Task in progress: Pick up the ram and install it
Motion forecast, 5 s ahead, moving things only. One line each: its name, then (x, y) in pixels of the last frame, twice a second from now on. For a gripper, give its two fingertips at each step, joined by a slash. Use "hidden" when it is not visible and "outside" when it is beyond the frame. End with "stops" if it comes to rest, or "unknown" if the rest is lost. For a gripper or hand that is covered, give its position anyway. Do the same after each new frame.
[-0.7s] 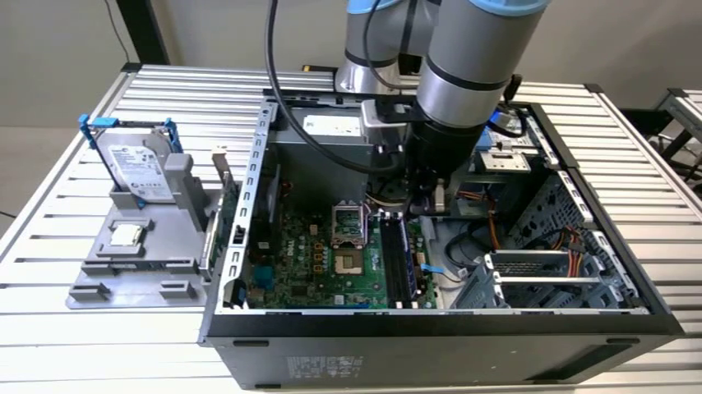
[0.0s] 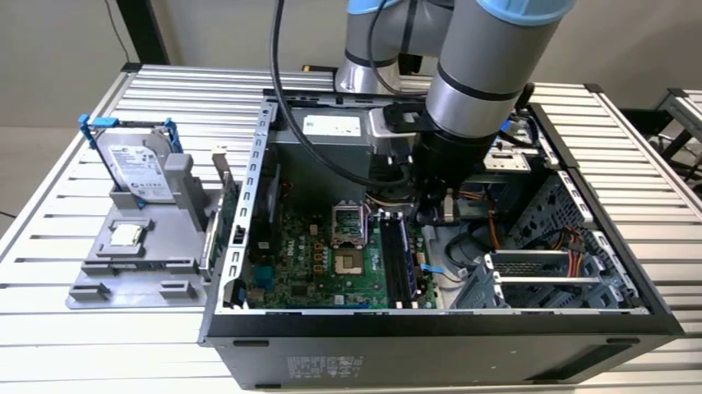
gripper: (416, 222)/(416, 222) (418, 230)/(418, 230) (418, 232)/(418, 232) (418, 233)/(418, 233) (417, 233)/(417, 233) (415, 236)/(415, 236) (413, 239)/(413, 239) (412, 241)/(412, 241) (411, 244)/(411, 244) (409, 247)/(409, 247) (408, 250)/(408, 250)

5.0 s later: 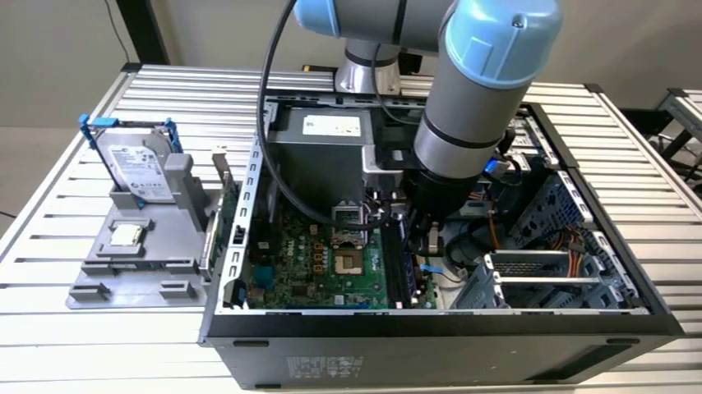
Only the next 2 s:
gripper: (408, 250)/(408, 250) (408, 250)/(408, 250) (410, 245)/(410, 245) (414, 236)/(414, 236) (417, 227)/(417, 227)

